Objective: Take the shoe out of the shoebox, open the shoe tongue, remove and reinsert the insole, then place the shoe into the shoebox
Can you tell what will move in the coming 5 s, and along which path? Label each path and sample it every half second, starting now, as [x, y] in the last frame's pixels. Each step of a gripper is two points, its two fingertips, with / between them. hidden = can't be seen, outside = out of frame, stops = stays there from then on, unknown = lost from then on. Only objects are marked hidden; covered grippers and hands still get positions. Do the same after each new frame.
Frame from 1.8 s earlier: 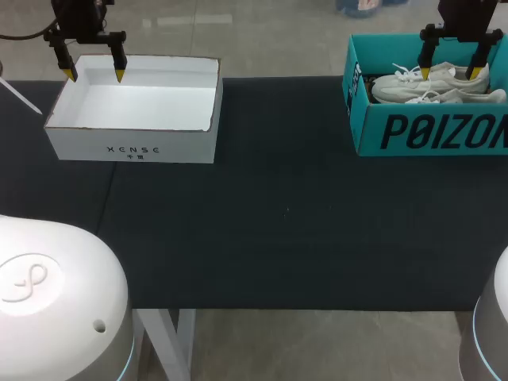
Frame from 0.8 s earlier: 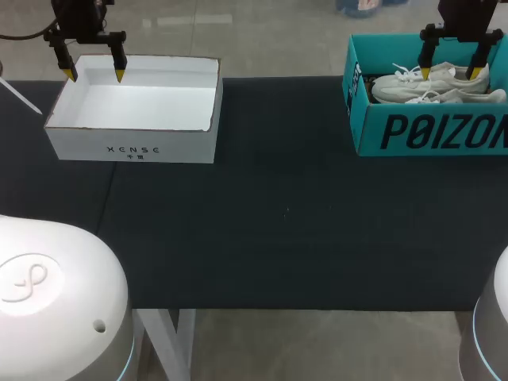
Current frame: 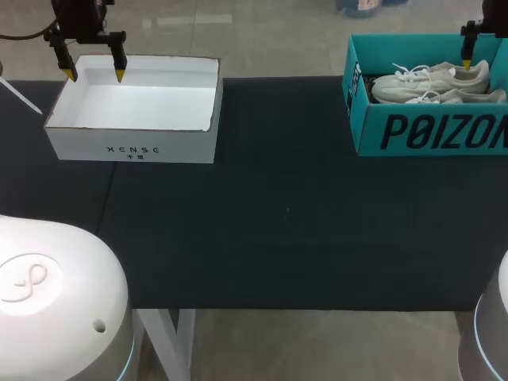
white sneaker: [444, 110] [444, 110] [444, 110] [444, 110] [445, 110] [451, 90] [450, 60] [446, 46] [434, 37] [380, 92] [335, 148]
blue and black insole: hidden hidden hidden hidden hidden hidden hidden hidden [425, 40] [378, 96] [333, 151]
robot's right gripper: [469, 70]/outside [472, 73]/outside [479, 90]/outside [477, 104]/outside [488, 114]/[506, 113] outside outside outside outside [445, 79]/[451, 79] [405, 148]/[410, 148]

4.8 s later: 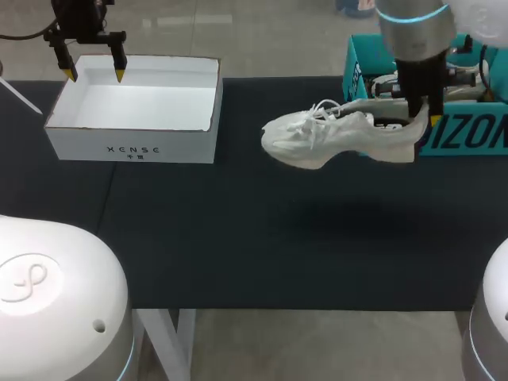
white sneaker: [344, 135] [320, 168] [295, 202] [281, 212] stops
blue and black insole: [343, 138] [318, 171] [293, 205] [280, 214] stops
robot's right gripper: [423, 123]/[429, 123] [385, 173]/[390, 173] [365, 198]/[370, 198] [348, 202]/[352, 201] [322, 195]/[356, 189] [333, 206]/[372, 185] [341, 213]/[365, 181] [350, 201]/[366, 166] [358, 199]/[368, 163] [370, 215]/[373, 180] [360, 219]/[362, 186]

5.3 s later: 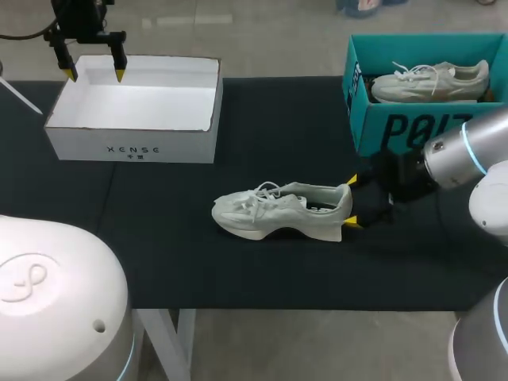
robot's left gripper: [79, 80]/[119, 80] [79, 80]/[119, 80] [79, 80]/[119, 80] [79, 80]/[119, 80] [121, 93]/[161, 89] [175, 123]/[215, 120] [225, 139]/[264, 136] [231, 151]/[270, 149] [236, 155]/[275, 150] [244, 170]/[283, 166] [248, 169]/[288, 164]
robot's right gripper: [347, 223]/[348, 191] [333, 227]/[331, 196] [328, 226]/[326, 201] [328, 226]/[324, 201] [328, 227]/[325, 201] [324, 228]/[321, 202] [325, 226]/[322, 200] stops

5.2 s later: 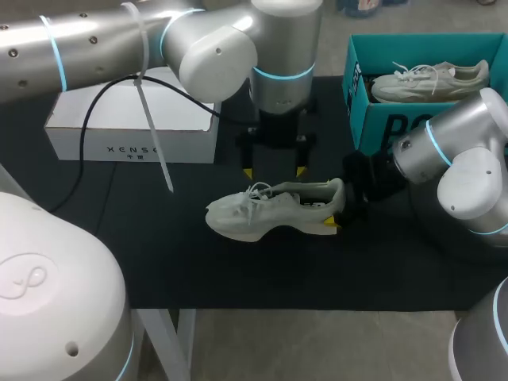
robot's left gripper: [254, 174]/[294, 172] [262, 189]/[302, 192] [261, 197]/[299, 203] [249, 193]/[288, 200] [246, 190]/[282, 190] [263, 191]/[271, 190] [241, 193]/[242, 193] [209, 209]/[222, 203] [203, 211]/[240, 196] [228, 181]/[271, 174] [231, 173]/[270, 180]

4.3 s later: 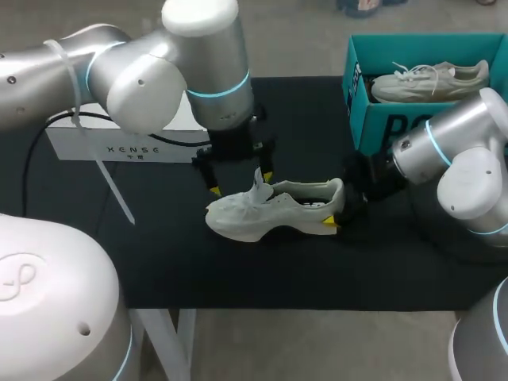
robot's left gripper: [222, 192]/[262, 180] [229, 175]/[271, 177] [239, 158]/[270, 173] [251, 158]/[255, 164] [262, 158]/[262, 158] [285, 164]/[285, 164] [290, 161]/[290, 161] [296, 182]/[296, 182] [302, 196]/[302, 196] [296, 211]/[296, 211] [286, 216]/[286, 216]

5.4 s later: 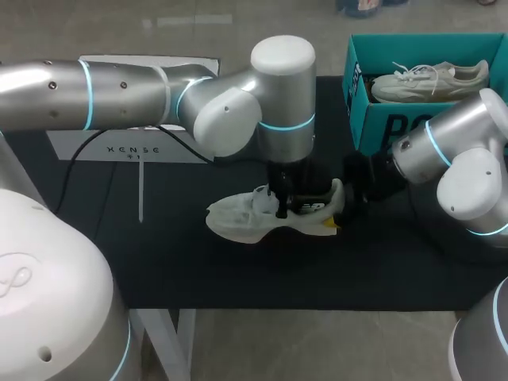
blue and black insole: [275, 214] [275, 214] [275, 214] [275, 212] [277, 205] [278, 197] [286, 185] [303, 165] [318, 137] [333, 108] [335, 126]
robot's left gripper: [289, 223]/[289, 223] [289, 209]/[286, 227] [287, 205]/[286, 229] [288, 218]/[288, 219] [288, 205]/[288, 205] [286, 196]/[286, 197] [291, 175]/[291, 176] [311, 148]/[311, 148] [306, 119]/[305, 119] [325, 97]/[325, 97] [341, 105]/[341, 105]

